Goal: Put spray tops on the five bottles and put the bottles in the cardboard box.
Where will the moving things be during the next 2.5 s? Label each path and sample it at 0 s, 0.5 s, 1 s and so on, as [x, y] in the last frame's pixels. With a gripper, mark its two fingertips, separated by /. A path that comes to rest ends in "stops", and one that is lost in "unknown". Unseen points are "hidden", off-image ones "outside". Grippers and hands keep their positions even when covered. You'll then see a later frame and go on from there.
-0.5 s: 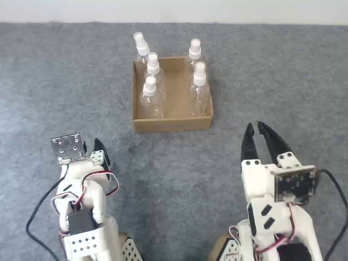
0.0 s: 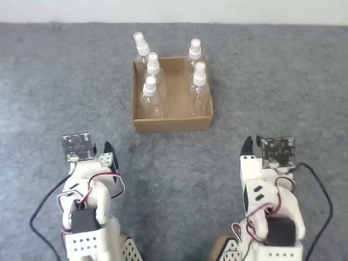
left gripper: [95, 143]/[107, 141] [102, 148]/[113, 146] [101, 148]/[107, 147] [103, 154]/[106, 154] [106, 163]/[109, 163] [107, 165]/[109, 165]
right gripper: [250, 136]/[258, 136] [244, 151]/[251, 152] [243, 161]/[250, 161] [242, 171]/[249, 171] [241, 178]/[248, 178] [241, 178]/[248, 178]

